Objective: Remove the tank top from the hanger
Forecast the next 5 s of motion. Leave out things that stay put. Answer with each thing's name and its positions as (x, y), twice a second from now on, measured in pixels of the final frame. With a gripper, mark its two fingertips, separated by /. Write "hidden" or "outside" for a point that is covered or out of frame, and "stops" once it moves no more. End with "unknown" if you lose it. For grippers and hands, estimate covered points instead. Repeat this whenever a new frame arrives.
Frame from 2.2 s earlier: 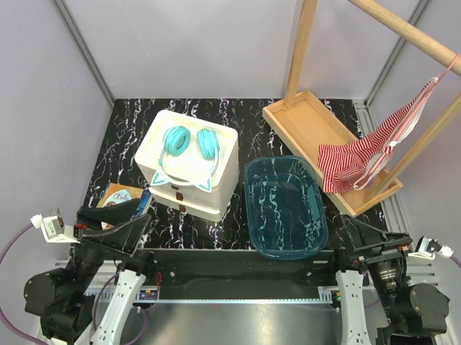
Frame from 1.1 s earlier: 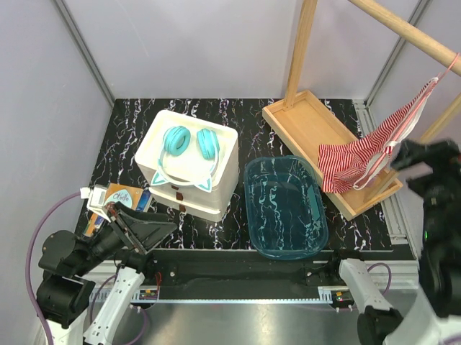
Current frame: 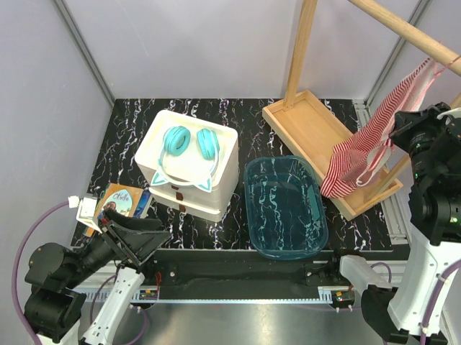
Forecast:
red and white striped tank top: (373, 138) (326, 141) (295, 152) (296, 165) (303, 187) (311, 197) (318, 200) (316, 206) (312, 207) (310, 207) (308, 211)
pink wire hanger: (406, 115) (327, 115) (313, 145) (313, 159) (316, 183) (322, 206) (327, 214) (329, 203) (337, 161) (348, 109) (362, 101)
robot's left gripper: (161, 220)/(170, 229) (167, 214)/(173, 226) (191, 158)/(190, 162) (256, 137)/(269, 150) (277, 136)/(292, 147) (290, 143)/(290, 143) (296, 138)/(296, 138) (286, 148)/(286, 148) (292, 158)/(292, 158) (295, 170)/(295, 170) (292, 175)/(292, 175)
robot's right gripper: (400, 114)/(400, 114) (327, 128)/(327, 128) (318, 167)/(318, 167) (316, 178)/(316, 178) (317, 202)/(317, 202) (326, 233)/(326, 233) (329, 253)/(329, 253) (327, 256)/(327, 256) (331, 179)/(331, 179) (342, 129)/(342, 129) (345, 124)/(345, 124)

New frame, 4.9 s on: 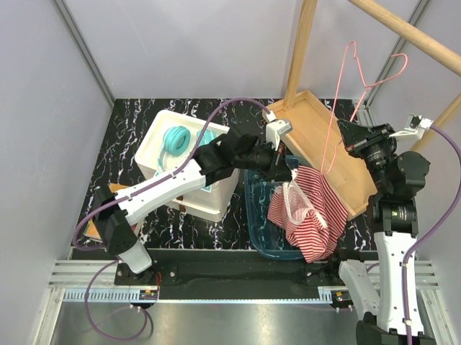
red and white striped tank top: (308, 211) (308, 211) (308, 211) (309, 210) (310, 205) (311, 198) (311, 167) (294, 160) (294, 185) (294, 209) (292, 215)
pink wire hanger: (350, 101) (398, 98) (409, 101) (411, 114) (414, 111) (422, 113) (426, 112) (421, 108) (422, 116) (418, 119) (414, 122)
robot's left gripper: (294, 178)/(294, 178) (285, 177)/(285, 177) (281, 178)/(281, 178) (280, 178)/(280, 178) (286, 155)/(286, 155) (301, 135)/(301, 135) (305, 97)/(305, 97) (288, 78)/(288, 78) (299, 116)/(299, 116) (267, 173)/(267, 173) (266, 180)/(270, 182)
robot's right gripper: (341, 122)/(341, 122) (378, 110)/(378, 110) (389, 104)/(389, 104) (379, 116)/(390, 137) (335, 180)/(356, 186) (302, 192)/(317, 193) (310, 157)/(310, 157) (319, 133)/(319, 133) (312, 149)/(312, 149) (294, 181)/(294, 181) (288, 206)/(289, 206)

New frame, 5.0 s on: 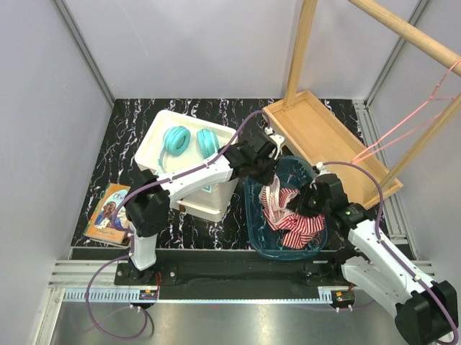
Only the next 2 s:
pink wire hanger: (414, 122) (411, 110) (420, 118) (425, 117) (426, 114)
robot's left gripper: (265, 179)/(270, 182) (259, 169)/(277, 178) (243, 199)/(253, 213) (215, 234)/(212, 253) (216, 236)/(205, 254)
robot's right gripper: (288, 207)/(289, 207) (285, 200)/(303, 207) (290, 208)/(303, 217) (293, 208)/(302, 219) (282, 210)/(289, 219)

